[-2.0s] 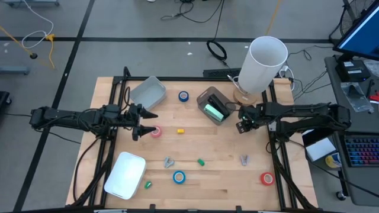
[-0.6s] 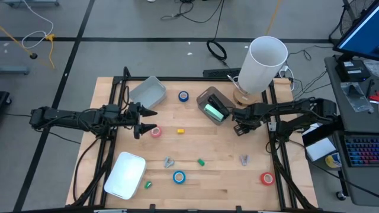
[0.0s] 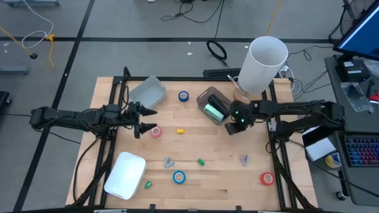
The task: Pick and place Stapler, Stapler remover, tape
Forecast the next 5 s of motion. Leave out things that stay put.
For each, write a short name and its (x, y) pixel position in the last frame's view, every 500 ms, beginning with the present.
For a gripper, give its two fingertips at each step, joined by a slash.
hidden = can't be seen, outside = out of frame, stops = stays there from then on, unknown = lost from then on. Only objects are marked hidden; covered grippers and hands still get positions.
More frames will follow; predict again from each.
robot's right gripper: (228, 133)/(230, 133) (211, 103)/(211, 102) (204, 102)/(205, 101) (201, 101)/(202, 100) (202, 105)/(204, 104) (201, 105)/(203, 104) (201, 106)/(202, 105) (198, 106)/(202, 103) (200, 102)/(204, 100) (202, 106)/(206, 103) (200, 106)/(203, 103)

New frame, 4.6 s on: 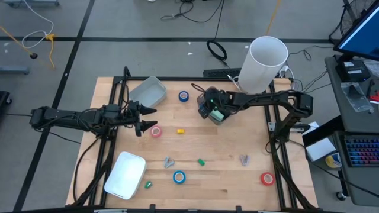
robot's left gripper: (157, 111)/(158, 121) (157, 111)/(158, 121) (157, 111)/(158, 121) (156, 108)/(158, 118) (156, 108)/(158, 118) (156, 108)/(158, 118) (156, 108)/(158, 118) (156, 108)/(158, 118) (156, 108)/(158, 118) (158, 116)/(158, 124) (169, 118)/(173, 129)
robot's right gripper: (202, 105)/(206, 103) (200, 107)/(203, 104) (201, 109)/(203, 106) (200, 107)/(202, 106) (199, 106)/(201, 105) (201, 105)/(203, 103) (201, 105)/(203, 103) (201, 104)/(204, 102) (202, 103)/(204, 101) (206, 113)/(206, 113) (222, 120)/(222, 120)

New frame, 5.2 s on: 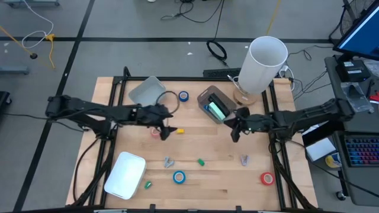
robot's left gripper: (174, 117)/(178, 128) (181, 114)/(186, 124) (181, 114)/(186, 124) (182, 118)/(186, 129) (182, 119)/(186, 130) (184, 116)/(188, 127) (177, 122)/(181, 132) (177, 120)/(181, 131) (179, 122)/(182, 133) (180, 124)/(182, 135) (181, 128)/(182, 131)
robot's right gripper: (224, 122)/(224, 122) (228, 123)/(228, 123) (230, 123)/(230, 123) (230, 128)/(230, 128) (236, 124)/(236, 124) (237, 123)/(237, 123) stops

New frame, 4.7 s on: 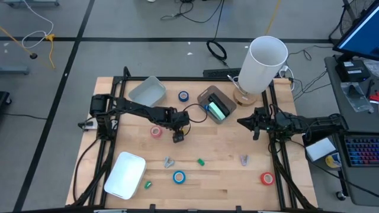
small yellow stapler: (181, 131) hidden hidden hidden (204, 102) stops
robot's left gripper: (180, 125)/(182, 134) (192, 123)/(192, 124) (208, 89)/(209, 92) (210, 98)/(211, 101) (210, 100)/(210, 101) (197, 126)/(197, 128) (200, 136)/(199, 138) (203, 149)/(200, 155) (205, 158)/(202, 164) (204, 161)/(200, 167) (204, 162)/(202, 165)

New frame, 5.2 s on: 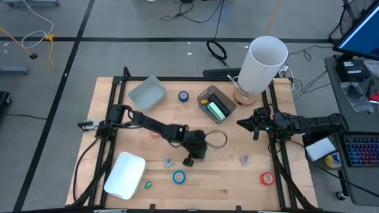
small green stapler: (202, 156) (205, 132) (208, 108) (207, 104) stops
robot's left gripper: (204, 156)/(204, 158) (212, 94)/(213, 96) (211, 99)/(212, 101) (207, 103)/(208, 105) (208, 100)/(209, 105) (195, 114)/(196, 119) (163, 156)/(166, 160) (156, 177)/(161, 185) (147, 179)/(151, 188) stops

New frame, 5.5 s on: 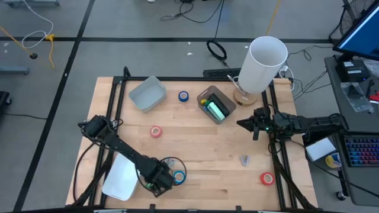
robot's left gripper: (147, 178)/(152, 187) (148, 178)/(152, 186) (146, 180)/(150, 188) (148, 186)/(148, 191) (149, 187)/(150, 190) (155, 184)/(156, 185) (167, 162)/(168, 163) (201, 107)/(202, 109) (211, 96)/(212, 97) (208, 99)/(209, 101) (208, 101)/(210, 103)

